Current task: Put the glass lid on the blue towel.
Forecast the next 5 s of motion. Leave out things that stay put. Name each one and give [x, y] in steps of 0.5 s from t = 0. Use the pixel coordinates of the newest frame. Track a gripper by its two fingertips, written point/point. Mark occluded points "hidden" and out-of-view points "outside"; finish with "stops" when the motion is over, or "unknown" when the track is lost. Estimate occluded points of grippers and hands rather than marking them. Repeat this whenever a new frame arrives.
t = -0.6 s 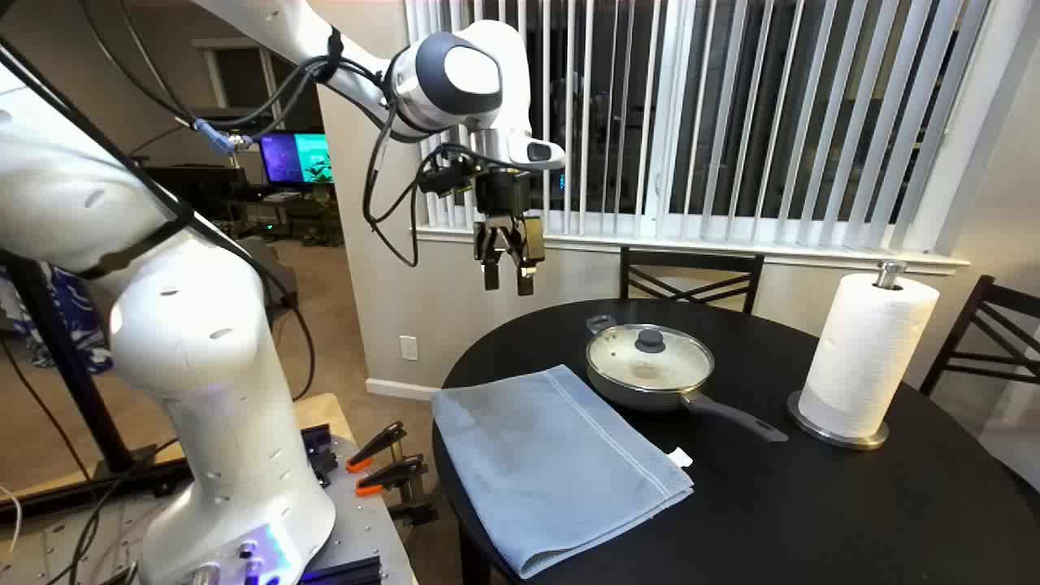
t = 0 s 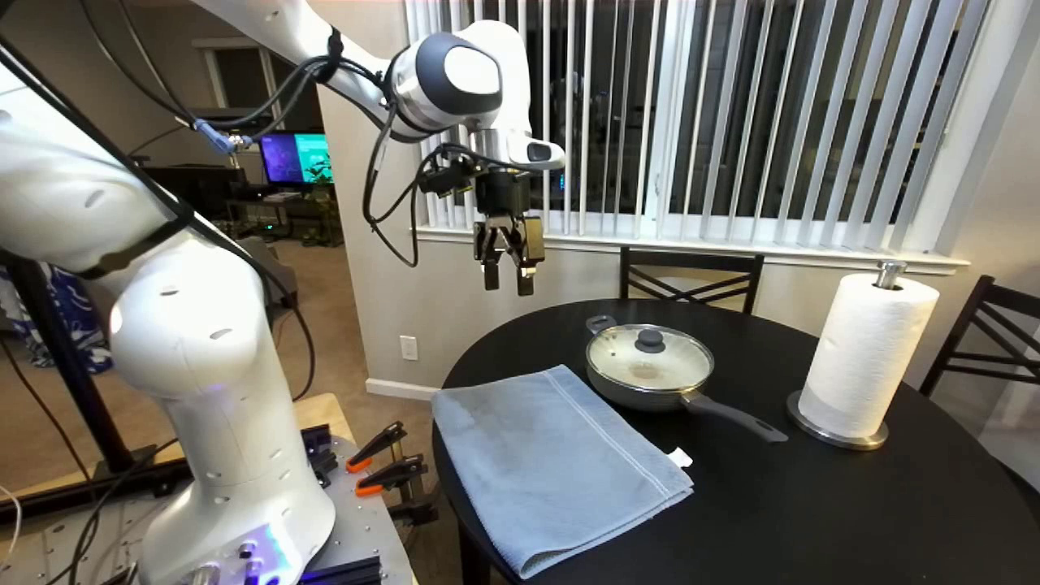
gripper: [525, 295]/[495, 291] [553, 274]/[520, 271] [596, 286]/[565, 279] [632, 297]/[602, 287] [637, 320]/[611, 305] [645, 340]/[621, 323] [643, 348]/[622, 329] [653, 346]/[633, 327] [657, 351]/[639, 332] [661, 350]/[646, 335] [659, 349]/[648, 337]

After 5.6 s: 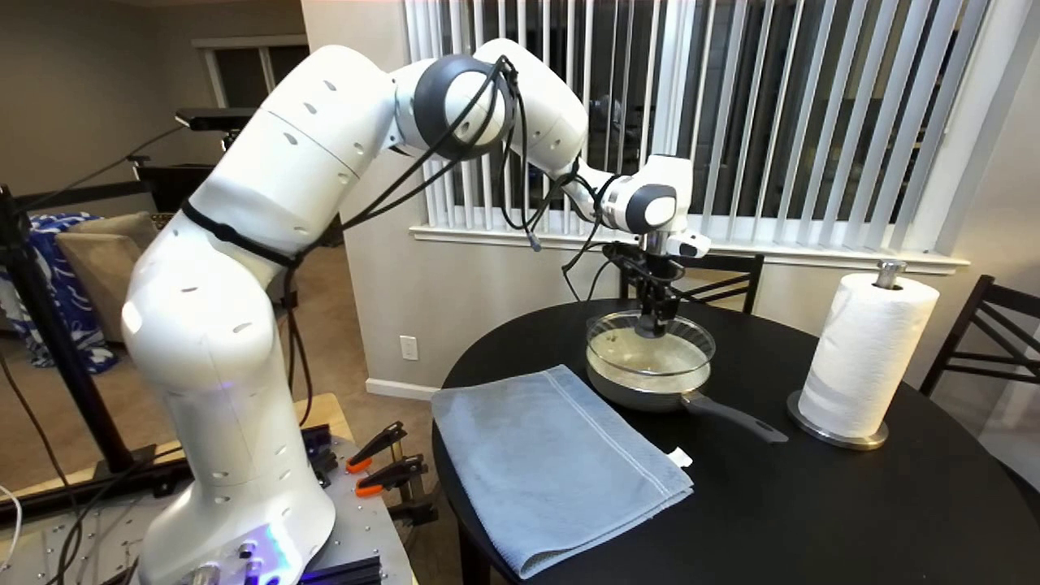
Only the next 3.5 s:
glass lid: [650, 343] [638, 335] [605, 358] [574, 383] [549, 405] [549, 415] [554, 440] [554, 440]
gripper: [658, 333]/[647, 322] [647, 321]/[635, 312] [616, 338]/[601, 328] [575, 379]/[559, 366] [560, 391]/[544, 377] [561, 402]/[544, 389] [571, 404]/[549, 387] [586, 395]/[558, 374]

